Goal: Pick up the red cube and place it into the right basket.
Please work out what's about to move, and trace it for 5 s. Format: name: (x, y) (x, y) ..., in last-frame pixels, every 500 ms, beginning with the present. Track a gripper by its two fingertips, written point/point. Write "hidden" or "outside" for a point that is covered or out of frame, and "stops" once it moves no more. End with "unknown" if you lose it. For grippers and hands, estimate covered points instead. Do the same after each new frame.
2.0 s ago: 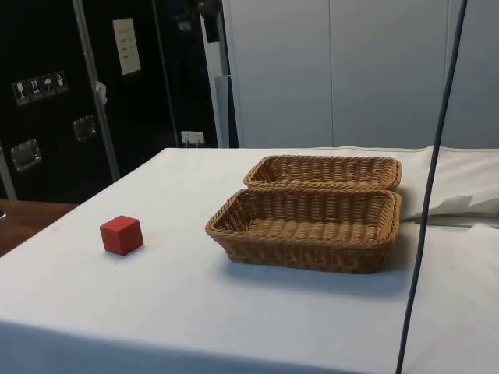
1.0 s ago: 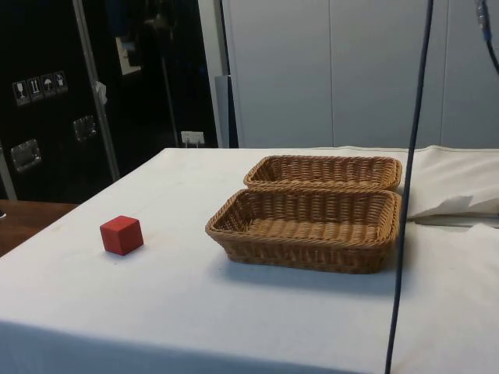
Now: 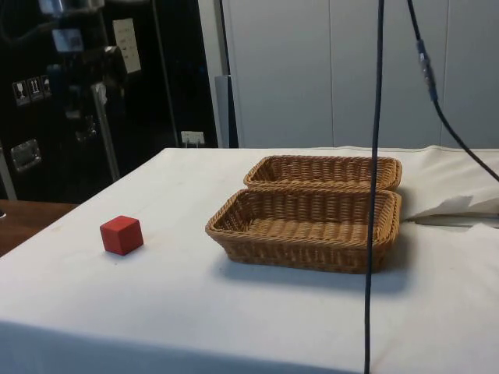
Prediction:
red cube: (122, 235) (122, 235) (122, 235) (122, 235) (122, 235) (122, 235) (123, 234) (126, 223) (130, 196) (141, 167) (158, 139)
black two-finger gripper: (82, 144)/(119, 127) (84, 176)/(120, 154) (88, 199)/(124, 175) (93, 217)/(127, 190) (97, 229)/(131, 203) (103, 240)/(135, 215) (110, 246)/(135, 224) (114, 237)/(135, 218) (118, 211)/(139, 193) (128, 182)/(149, 165) (146, 154)/(166, 140)

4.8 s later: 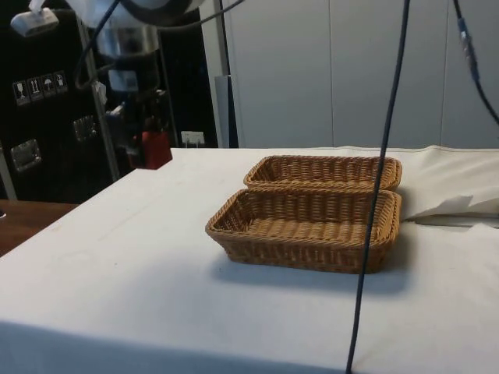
red cube: (150, 150) (170, 124) (193, 119) (215, 114) (239, 112) (262, 120) (282, 137) (298, 157) (305, 172) stops
black two-finger gripper: (138, 164)/(158, 150) (159, 138)/(178, 125) (184, 132)/(200, 121) (208, 126)/(221, 116) (233, 124)/(243, 114) (258, 131)/(265, 120) (279, 149)/(283, 137) (294, 170)/(297, 157) (299, 179)/(303, 161) (298, 174)/(303, 155) (277, 165)/(284, 145)

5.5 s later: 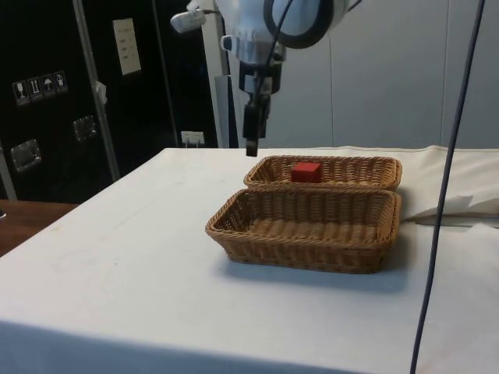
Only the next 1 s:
black two-finger gripper: (251, 154)/(260, 135) (226, 148)/(237, 130) (203, 147)/(217, 129)

